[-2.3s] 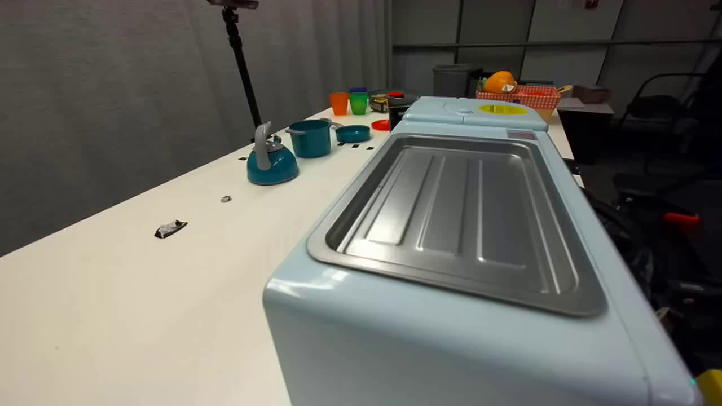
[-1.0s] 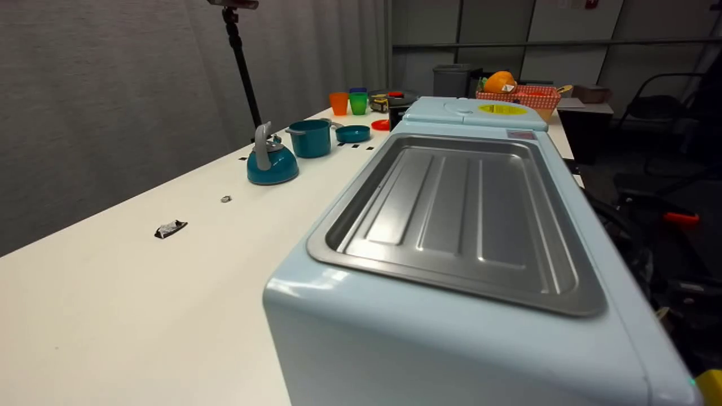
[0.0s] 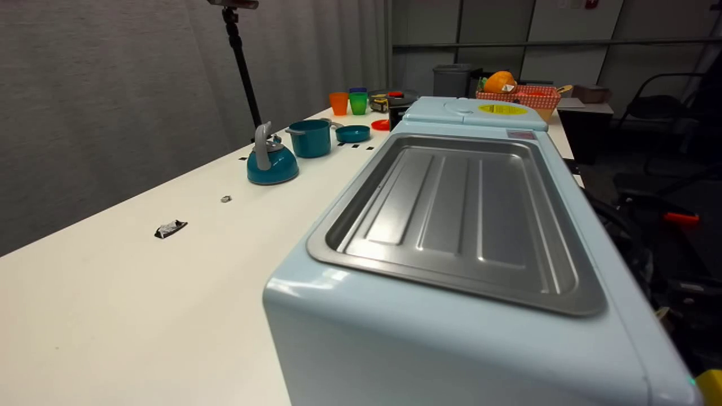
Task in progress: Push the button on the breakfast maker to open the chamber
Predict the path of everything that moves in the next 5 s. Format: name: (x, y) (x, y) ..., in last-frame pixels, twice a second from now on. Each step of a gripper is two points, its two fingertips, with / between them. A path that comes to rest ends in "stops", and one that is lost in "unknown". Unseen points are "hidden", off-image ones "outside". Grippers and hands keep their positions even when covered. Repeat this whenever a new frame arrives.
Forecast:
black robot gripper: outside outside outside outside outside outside outside outside (512, 15)/(528, 12) (506, 19)/(522, 16) (499, 25)/(516, 21)

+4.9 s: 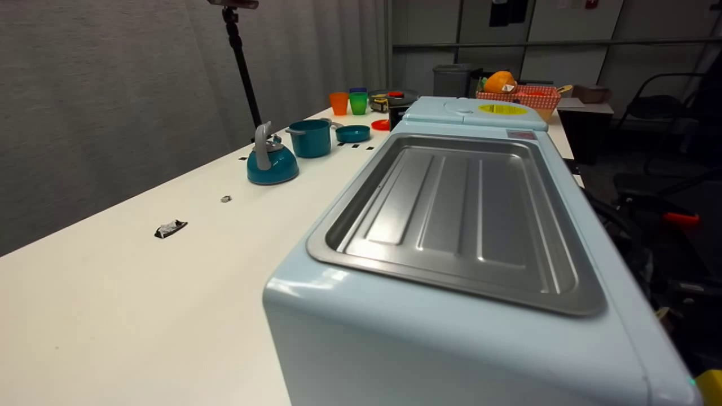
black robot gripper: (499, 25)/(516, 21) (499, 25)/(516, 21) (500, 26)/(515, 21) (500, 26)/(514, 21) (500, 26)/(513, 22) (503, 26)/(510, 23) (507, 35)/(512, 32) (511, 44)/(514, 42) (500, 45)/(502, 43) (485, 51)/(487, 49) (478, 62)/(480, 60)

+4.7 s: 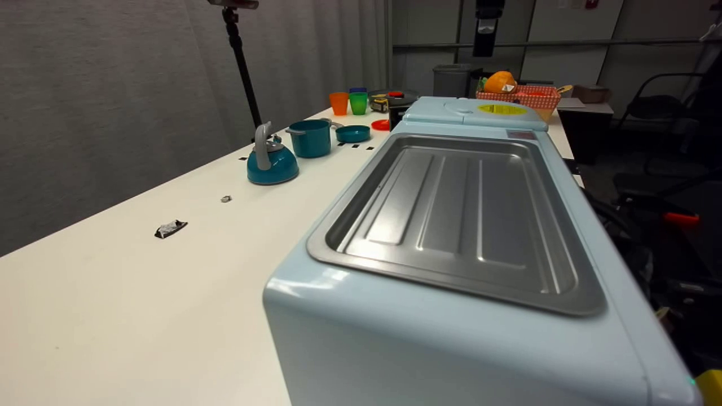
black robot gripper: (482, 55)/(484, 53) (476, 66)/(479, 64) (474, 67)/(476, 65) (474, 70)/(476, 68) (475, 75)/(477, 73) (471, 87)/(473, 85) (463, 94)/(465, 92) (456, 81)/(459, 79) (450, 68)/(452, 66) (461, 20)/(463, 19) outside

